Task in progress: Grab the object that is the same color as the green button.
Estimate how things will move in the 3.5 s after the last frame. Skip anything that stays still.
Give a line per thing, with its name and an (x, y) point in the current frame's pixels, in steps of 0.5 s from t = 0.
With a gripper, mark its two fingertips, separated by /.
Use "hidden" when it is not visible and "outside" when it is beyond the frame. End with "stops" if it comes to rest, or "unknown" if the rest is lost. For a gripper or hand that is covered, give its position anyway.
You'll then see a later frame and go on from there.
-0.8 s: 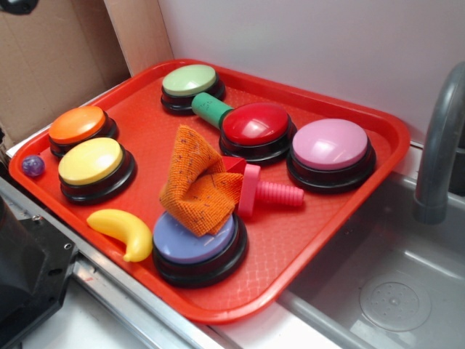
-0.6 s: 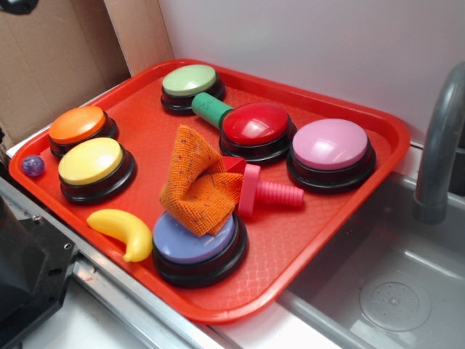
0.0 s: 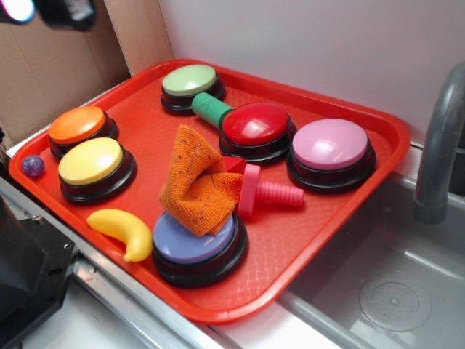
green cylinder: (213, 111) (213, 111) (213, 111) (213, 111) (213, 111) (211, 113) (191, 89) (139, 82)
robot's right gripper: (30, 28)/(79, 32) (90, 59)/(150, 46) (138, 77)/(194, 57) (172, 106)/(220, 85) (189, 120)/(234, 100) (197, 130)/(230, 115) (179, 103)/(216, 93) (122, 81)/(156, 85)

